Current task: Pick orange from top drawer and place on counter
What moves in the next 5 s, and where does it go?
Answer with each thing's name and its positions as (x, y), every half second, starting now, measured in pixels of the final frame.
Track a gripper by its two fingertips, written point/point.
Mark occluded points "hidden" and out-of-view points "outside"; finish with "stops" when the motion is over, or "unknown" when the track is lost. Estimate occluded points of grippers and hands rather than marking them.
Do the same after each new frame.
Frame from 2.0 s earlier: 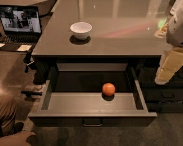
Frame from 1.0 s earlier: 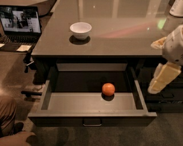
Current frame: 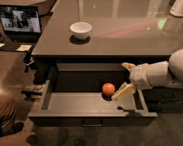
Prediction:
robot gripper: (113, 98)/(123, 64) (109, 91)/(122, 60) (107, 88)/(122, 58) (108, 91)/(123, 62) (108, 94)/(122, 66) (108, 96)/(121, 71) (108, 99)/(119, 75) (106, 100)/(117, 77) (104, 100)/(114, 78) (103, 99)/(111, 79) (102, 96)/(109, 81)

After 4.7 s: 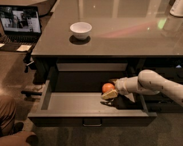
orange: (109, 90) (108, 89) (109, 88) (114, 81) (119, 72) (125, 64) (128, 58) (128, 53) (127, 51) stops
robot gripper: (102, 97)/(110, 80) (102, 95)/(109, 82) (104, 93)/(109, 82) (108, 87)/(114, 75) (114, 79)/(119, 66) (120, 72)/(124, 57) (123, 66)/(126, 52) (122, 60)/(126, 46) (121, 58)/(125, 45) stops

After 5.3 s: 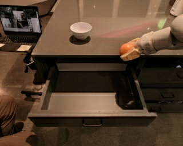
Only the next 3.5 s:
orange: (127, 50) (127, 47) (128, 38) (127, 36) (127, 37) (127, 38) (127, 39) (131, 42)
robot gripper: (121, 57)/(126, 44) (121, 53)/(126, 40) (121, 45)/(126, 32) (120, 42)/(126, 31) (119, 41)/(126, 33) (119, 41)/(126, 33) (118, 41)/(126, 34) (115, 45)/(133, 33)

